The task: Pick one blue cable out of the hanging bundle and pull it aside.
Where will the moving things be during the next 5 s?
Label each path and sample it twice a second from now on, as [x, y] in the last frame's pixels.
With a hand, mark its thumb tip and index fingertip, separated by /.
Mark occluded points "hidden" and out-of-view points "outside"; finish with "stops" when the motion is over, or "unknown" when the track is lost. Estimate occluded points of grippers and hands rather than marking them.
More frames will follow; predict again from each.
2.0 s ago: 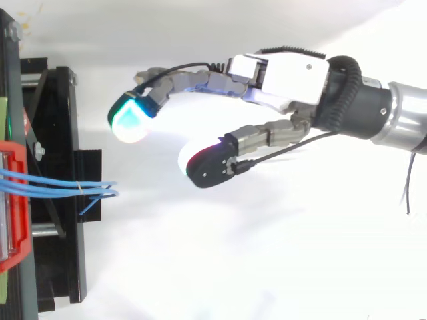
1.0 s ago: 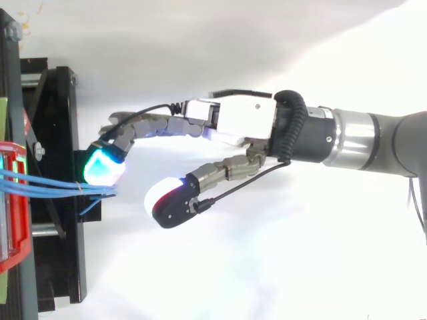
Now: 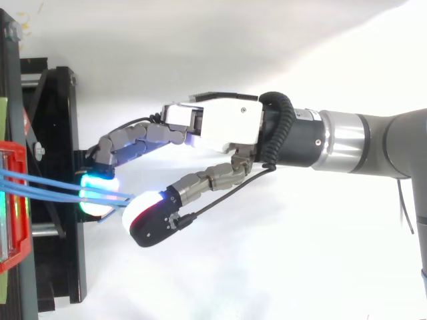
blue cable: [80, 189] [86, 186] [91, 187] [91, 186] [94, 171] [94, 158] [95, 154] [103, 152] [97, 147] [88, 142] [117, 143]
bundle of blue cables: [67, 197] [68, 198] [70, 200] [71, 199] [70, 186] [72, 184] [72, 180] [70, 179] [64, 184] [57, 189] [63, 188]
robot hand with glowing fingertips: [131, 226]/[97, 207] [130, 229]/[105, 210] [133, 236]/[112, 215] [135, 235]/[118, 218] [126, 218]/[117, 205] [134, 219]/[116, 195] [138, 219]/[116, 191] [124, 199]/[116, 188] [134, 203]/[115, 183] [149, 213]/[114, 179] [116, 163]/[111, 178]

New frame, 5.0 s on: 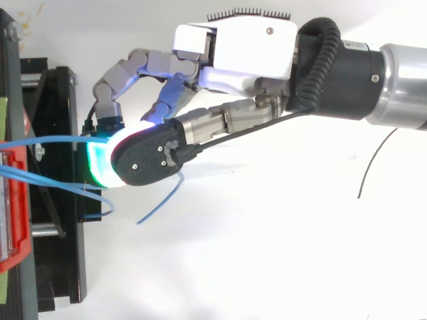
blue cable: [117, 143] [97, 140] [109, 138] [94, 138] [93, 135] [111, 133] [114, 132] [103, 133] [93, 135] [106, 137] [111, 140]
bundle of blue cables: [63, 188] [57, 181] stops
robot hand with glowing fingertips: [116, 163]/[111, 178] [119, 173]/[114, 174] [111, 159]/[109, 170] [102, 152]/[100, 164] [107, 160]/[96, 159] [103, 139]/[99, 157] [101, 127]/[100, 157] [109, 143]/[96, 157] [119, 167]/[91, 158] [109, 159]/[99, 160] [115, 168]/[107, 162]

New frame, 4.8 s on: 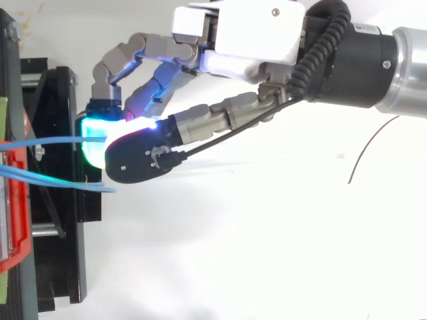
blue cable: [97, 139] [132, 141] [119, 140] [107, 140] [102, 141] [103, 143] [103, 145] [115, 146] [126, 146] [135, 147] [137, 151]
robot hand with glowing fingertips: [109, 160]/[104, 161] [123, 180]/[111, 163] [124, 180]/[114, 164] [125, 181]/[116, 164] [122, 177]/[119, 163] [118, 170]/[120, 162] [114, 164]/[122, 161] [116, 165]/[124, 160] [119, 165]/[126, 159] [122, 167]/[127, 159] [126, 171]/[128, 164]

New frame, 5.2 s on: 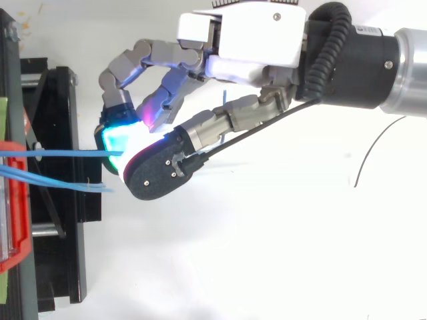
blue cable: [137, 153] [139, 154] [135, 155] [135, 159] [140, 162] [140, 165] [136, 166] [133, 166] [131, 165] [126, 165] [127, 165]
robot hand with glowing fingertips: [127, 173]/[129, 165] [131, 172]/[135, 164] [137, 171]/[142, 165] [146, 174]/[152, 169] [159, 176]/[164, 172] [165, 178]/[168, 174] [166, 180]/[167, 173] stops

